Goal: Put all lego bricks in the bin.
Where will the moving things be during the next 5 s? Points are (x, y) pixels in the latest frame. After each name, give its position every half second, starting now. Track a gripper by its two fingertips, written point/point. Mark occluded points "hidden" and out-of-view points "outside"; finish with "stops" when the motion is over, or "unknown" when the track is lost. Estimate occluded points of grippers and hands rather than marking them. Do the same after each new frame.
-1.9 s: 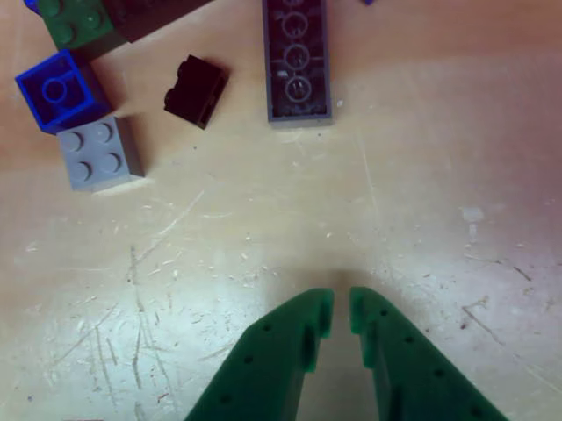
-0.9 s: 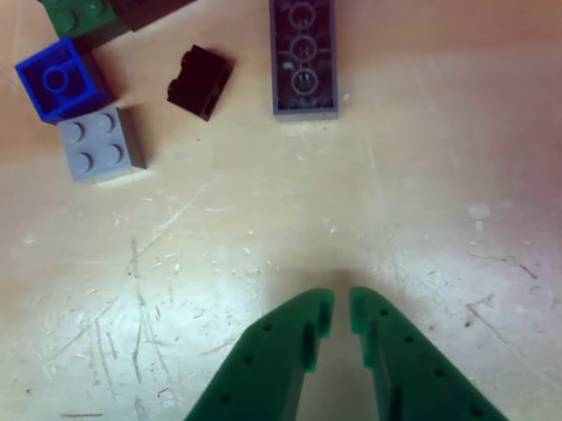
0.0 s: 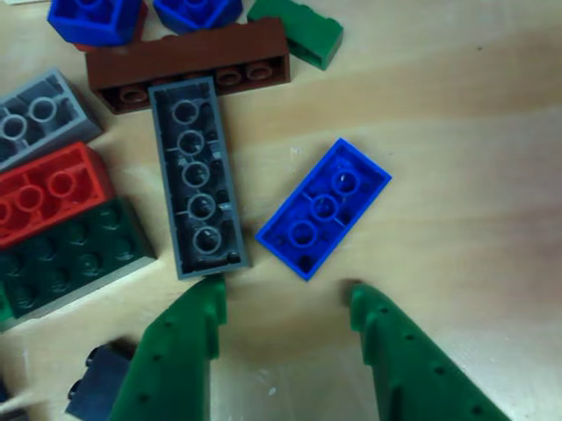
dark gray 2x6 brick: (198, 177) (267, 163) (319, 297) (320, 301) (319, 299) (283, 342) hidden hidden hidden (193, 316) (117, 350)
light gray 2x2 brick: (11, 418) (42, 418) hidden (302, 419) (544, 315) hidden (206, 222) (268, 261) (311, 288) (319, 292) (199, 329)
blue 2x2 brick: (1, 389) (19, 353) (5, 332) (281, 391) (533, 268) hidden (173, 160) (237, 190) (287, 216) (432, 247) (390, 254)
black 1x2 brick: (104, 384) (140, 353) hidden (350, 391) hidden hidden (282, 165) (361, 205) (404, 245) (508, 267) (461, 266)
green 2x2 brick: (0, 316) (37, 269) (21, 395) (292, 344) (553, 216) hidden (191, 83) (268, 103) (321, 135) (451, 198) (404, 207)
blue 2x4 brick: hidden (2, 182) (0, 294) (270, 300) (535, 149) hidden (149, 16) (226, 17) (275, 44) (421, 142) (372, 158)
dark green 2x4 brick: (72, 260) (138, 234) (123, 299) (341, 289) hidden hidden (279, 7) (385, 14) (443, 51) (522, 145) (464, 155)
gray 2x4 brick: hidden (0, 63) (0, 158) (246, 239) (516, 48) (560, 107) hidden hidden hidden (436, 94) (344, 80)
gray 2x4 brick: (22, 125) (91, 102) (40, 185) (293, 253) (560, 83) hidden hidden hidden (351, 0) (468, 86) (412, 92)
red 2x4 brick: (35, 196) (103, 174) (66, 255) hidden hidden hidden (228, 0) (329, 0) (390, 8) (494, 116) (435, 131)
brown 1x6 brick: (188, 67) (265, 51) (251, 164) (393, 227) hidden hidden hidden hidden hidden hidden hidden
blue 2x4 brick: (323, 209) (393, 204) (423, 220) (489, 247) hidden hidden hidden hidden hidden hidden hidden
green 1x3 brick: (296, 29) (373, 23) (361, 129) (450, 203) hidden hidden hidden hidden hidden hidden hidden
blue 2x2 brick: (95, 9) (176, 0) (159, 98) (352, 199) hidden hidden hidden hidden hidden (560, 63) (483, 39)
blue 2x2 brick: (197, 0) (272, 0) (263, 94) (397, 191) hidden hidden hidden hidden hidden hidden hidden
green gripper: (220, 277)/(356, 285) (195, 282)/(356, 285) (279, 282)/(357, 286) (279, 284)/(357, 288) (279, 283)/(357, 287) (133, 288)/(355, 287) (182, 283)/(355, 287) (209, 281)/(355, 286) (267, 282)/(356, 286) (280, 283)/(357, 287) (244, 283)/(356, 287)

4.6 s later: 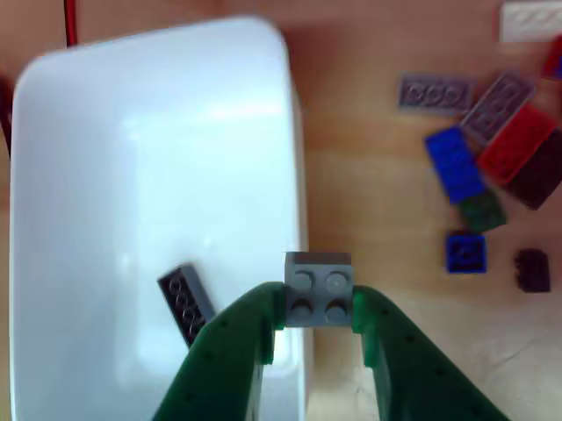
dark gray 2x6 brick: (193, 316) (97, 358) (2, 401) hidden hidden hidden (286, 233) hidden hidden hidden hidden
light gray 2x2 brick: (319, 291) (169, 339) (19, 386) hidden hidden (4, 377) (205, 301) hidden hidden hidden hidden
blue 2x2 brick: (466, 253) (371, 254) (277, 254) (293, 270) (306, 282) (315, 287) (318, 289) hidden hidden hidden hidden
black 1x2 brick: (532, 271) (443, 265) (355, 260) (389, 280) (418, 285) (436, 268) hidden hidden hidden (251, 256) (279, 267)
green 2x2 brick: (481, 211) (385, 206) (288, 201) (313, 205) (336, 201) (356, 184) hidden hidden hidden (145, 178) (165, 186)
blue 2x4 brick: (455, 165) (351, 156) (247, 147) (264, 130) (283, 116) (307, 104) hidden hidden hidden (77, 96) (97, 96)
dark green 2x4 brick: (540, 167) (445, 153) (350, 139) (407, 131) (445, 121) (454, 107) hidden hidden hidden (232, 88) (263, 95)
gray 2x4 brick: (436, 94) (321, 76) (206, 59) (226, 22) (245, 0) (266, 0) hidden hidden hidden hidden hidden
gray 2x4 brick: (497, 108) (391, 88) (284, 68) (327, 31) (359, 7) (376, 2) hidden hidden hidden (122, 0) (152, 0)
red 2x4 brick: (517, 143) (415, 128) (313, 112) (361, 93) (395, 78) (408, 68) hidden hidden hidden (170, 52) (201, 54)
brown 1x6 brick: hidden hidden (438, 37) (516, 14) (560, 0) (560, 0) hidden hidden hidden hidden hidden
blue 2x4 brick: hidden hidden (558, 70) hidden hidden hidden hidden hidden hidden (511, 2) hidden
blue 2x2 brick: (560, 63) (463, 32) (364, 2) hidden hidden hidden hidden hidden hidden hidden hidden
green gripper: (280, 283)/(357, 287) (235, 283)/(356, 287) (191, 282)/(356, 287) (213, 281)/(355, 287) (238, 281)/(355, 287) (268, 282)/(357, 286) (278, 283)/(357, 286) (264, 283)/(356, 287) (242, 281)/(355, 286) (231, 281)/(355, 286) (237, 281)/(355, 286)

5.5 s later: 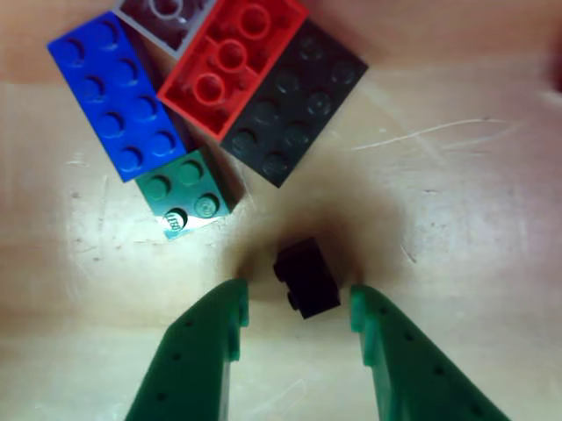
dark gray 2x6 brick: hidden hidden (171, 325) hidden hidden hidden hidden hidden (329, 257) (339, 270) hidden
light gray 2x2 brick: hidden hidden hidden hidden hidden hidden hidden hidden (384, 289) (393, 297) hidden
blue 2x2 brick: hidden hidden (206, 289) hidden hidden hidden hidden hidden (378, 233) (385, 244) hidden
black 1x2 brick: (307, 278) (329, 289) (329, 289) hidden hidden hidden hidden hidden (425, 330) (434, 340) hidden
green 2x2 brick: (184, 194) (188, 189) (479, 178) (375, 168) (271, 158) (246, 223) (307, 299) (326, 303) (335, 290) (321, 276) hidden
blue 2x4 brick: (118, 96) (123, 94) (443, 126) (332, 108) (222, 90) (182, 124) (286, 192) hidden hidden hidden (270, 140)
dark green 2x4 brick: (294, 103) (300, 103) (540, 121) (444, 103) (348, 85) (364, 135) (454, 226) hidden hidden hidden (450, 159)
gray 2x4 brick: hidden hidden (412, 45) (292, 24) (173, 4) (132, 0) (265, 42) hidden hidden hidden (230, 0)
gray 2x4 brick: (183, 0) (191, 0) (486, 54) (376, 29) (267, 5) (262, 3) (388, 91) hidden hidden hidden (365, 23)
red 2x4 brick: (232, 57) (239, 56) (511, 95) (407, 74) (302, 53) (304, 86) (408, 174) hidden hidden hidden (396, 109)
brown 1x6 brick: hidden hidden hidden hidden hidden (509, 0) (553, 115) hidden hidden hidden (560, 25)
blue 2x2 brick: hidden hidden (560, 0) hidden hidden hidden (560, 53) hidden hidden hidden hidden
green gripper: (243, 281)/(355, 286) (298, 283)/(357, 287) (298, 284)/(357, 287) (255, 283)/(356, 286) (213, 281)/(355, 286) (212, 281)/(356, 286) (268, 282)/(357, 287) (247, 282)/(356, 287) (207, 282)/(355, 286) (162, 285)/(355, 286) (198, 282)/(355, 286)

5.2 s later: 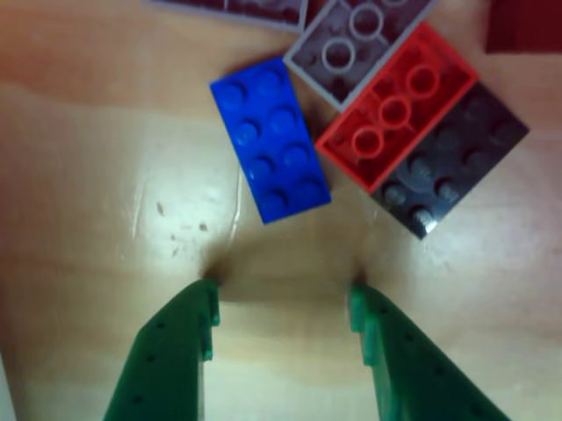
blue 2x2 brick: hidden hidden (11, 380) hidden (350, 243) hidden hidden hidden hidden hidden hidden
green 2x2 brick: hidden hidden hidden (196, 348) (249, 265) hidden hidden hidden hidden hidden hidden
blue 2x4 brick: (270, 140) (295, 199) (319, 257) (319, 242) (319, 216) hidden hidden hidden hidden hidden hidden
dark green 2x4 brick: (450, 159) (460, 190) (470, 221) (516, 305) hidden (309, 146) (290, 255) (313, 294) hidden hidden hidden
gray 2x4 brick: (230, 0) (268, 50) (306, 99) (415, 235) hidden (97, 92) (45, 218) (118, 155) (156, 145) (179, 160) (215, 182)
gray 2x4 brick: (365, 23) (397, 62) (429, 102) (485, 237) hidden (210, 45) (167, 155) (205, 99) (238, 96) (267, 118) (312, 133)
red 2x4 brick: (396, 109) (419, 140) (442, 171) (495, 275) hidden (256, 109) (229, 203) (263, 116) (293, 110) (321, 136) (372, 153)
brown 1x6 brick: (560, 25) (560, 76) (560, 128) (560, 252) hidden (372, 11) (365, 85) (393, 24) (427, 32) (460, 67) (512, 73)
blue 2x4 brick: hidden hidden hidden hidden hidden (553, 9) (556, 85) (533, 36) (538, 54) (551, 97) (560, 132)
green 1x3 brick: hidden hidden hidden hidden hidden hidden (453, 12) hidden hidden hidden (546, 48)
blue 2x2 brick: hidden hidden (532, 61) (540, 215) hidden hidden (227, 80) (276, 16) (319, 18) (357, 40) (418, 41)
blue 2x2 brick: hidden hidden hidden hidden hidden hidden (320, 35) hidden hidden hidden (483, 32)
green gripper: (212, 281)/(355, 286) (246, 282)/(356, 286) (279, 282)/(357, 286) (241, 283)/(356, 287) (184, 282)/(355, 286) (178, 282)/(355, 286) (184, 282)/(355, 286) (261, 282)/(357, 286) (248, 282)/(357, 286) (208, 282)/(356, 286) (179, 282)/(355, 286)

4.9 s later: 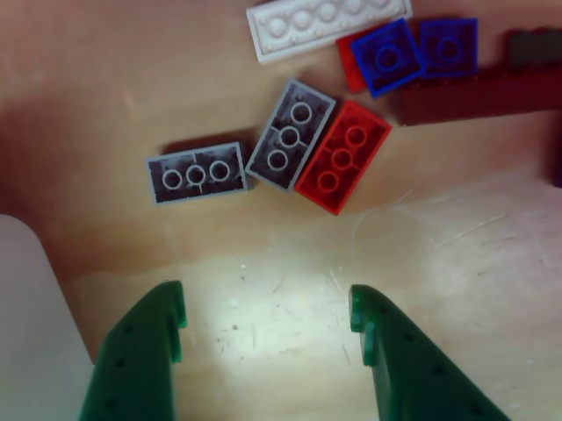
gray 2x4 brick: (198, 173) (284, 214) (317, 276) (285, 334) (282, 324) (280, 308) (285, 307) (285, 308) hidden hidden hidden
gray 2x4 brick: (290, 135) (376, 127) (375, 164) (327, 211) (345, 187) (386, 174) (350, 174) hidden hidden (214, 199) (207, 245)
red 2x4 brick: (342, 157) (455, 124) (459, 141) (407, 199) (430, 185) (477, 192) (436, 189) hidden hidden (278, 220) (289, 273)
brown 1x6 brick: (487, 95) (560, 31) hidden (488, 22) (501, 30) (560, 58) (560, 61) hidden hidden (392, 138) (456, 190)
blue 2x4 brick: (560, 132) hidden hidden hidden hidden hidden hidden hidden hidden (511, 147) (560, 206)
green 1x3 brick: (546, 48) hidden hidden hidden hidden hidden hidden hidden hidden (448, 67) (522, 102)
blue 2x2 brick: (388, 58) (479, 7) hidden (347, 76) (386, 66) (481, 55) (433, 57) hidden hidden (270, 125) (300, 168)
blue 2x2 brick: (448, 48) (553, 0) hidden (405, 0) (448, 0) (551, 0) (508, 2) hidden hidden (335, 93) (382, 121)
green gripper: (177, 282)/(355, 286) (183, 282)/(355, 286) (210, 281)/(355, 287) (245, 280)/(355, 288) (203, 283)/(355, 286) (155, 285)/(355, 286) (212, 280)/(357, 286) (205, 282)/(356, 287) (173, 285)/(355, 287) (142, 287)/(355, 287) (143, 288)/(356, 288)

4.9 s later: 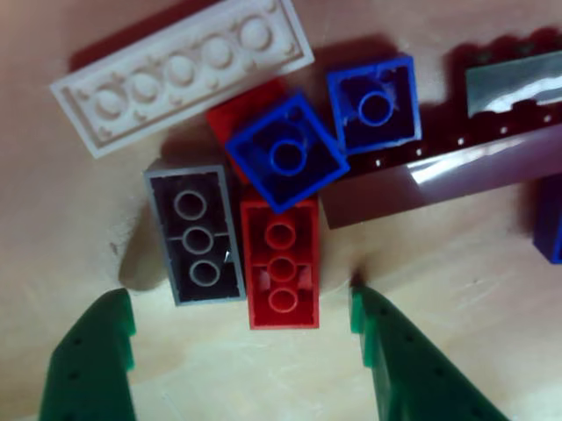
dark gray 2x6 brick: hidden hidden (299, 410) (383, 268) hidden hidden hidden hidden hidden hidden (359, 275)
light gray 2x2 brick: hidden hidden (353, 416) (437, 278) hidden hidden hidden hidden hidden (358, 361) (421, 266)
blue 2x2 brick: hidden hidden (318, 386) (403, 231) hidden hidden hidden hidden hidden hidden (380, 219)
black 1x2 brick: hidden hidden hidden (482, 305) hidden hidden hidden hidden hidden hidden (474, 287)
green 2x2 brick: hidden hidden (244, 413) hidden hidden hidden hidden hidden hidden hidden (269, 287)
blue 2x4 brick: hidden hidden hidden (346, 140) hidden hidden hidden hidden hidden (295, 241) (299, 139)
dark green 2x4 brick: hidden hidden hidden (283, 168) hidden hidden hidden hidden hidden (256, 267) (237, 173)
gray 2x4 brick: hidden hidden hidden (430, 168) hidden hidden hidden hidden hidden (355, 252) (387, 153)
gray 2x4 brick: (196, 234) (249, 288) (249, 286) (256, 267) hidden hidden hidden hidden hidden hidden (249, 232)
red 2x4 brick: (281, 262) (321, 318) (321, 315) (306, 284) hidden hidden hidden hidden hidden hidden (296, 204)
brown 1x6 brick: (448, 175) (487, 247) hidden hidden (360, 183) (223, 261) (240, 308) (256, 355) (284, 355) (285, 358) (299, 314)
blue 2x4 brick: (560, 189) (560, 276) hidden hidden (437, 173) (321, 239) (311, 276) (300, 314) (334, 323) (334, 325) (322, 298)
green 1x3 brick: (522, 83) (520, 175) hidden hidden (361, 137) (214, 201) (178, 170) (142, 139) (97, 129) hidden hidden
blue 2x2 brick: (287, 153) (352, 228) hidden hidden (274, 198) (105, 314) (94, 306) (83, 298) (33, 298) hidden hidden
blue 2x2 brick: (374, 105) (413, 182) hidden hidden (306, 167) (145, 256) (131, 240) (117, 225) (72, 221) hidden hidden
green gripper: (126, 289)/(355, 288) (211, 282)/(360, 289) (211, 282)/(359, 287) (172, 284)/(355, 287) (254, 281)/(355, 286) (229, 281)/(355, 286) (206, 282)/(355, 286) (183, 282)/(355, 287) (253, 282)/(363, 286) (254, 282)/(362, 288) (112, 292)/(355, 287)

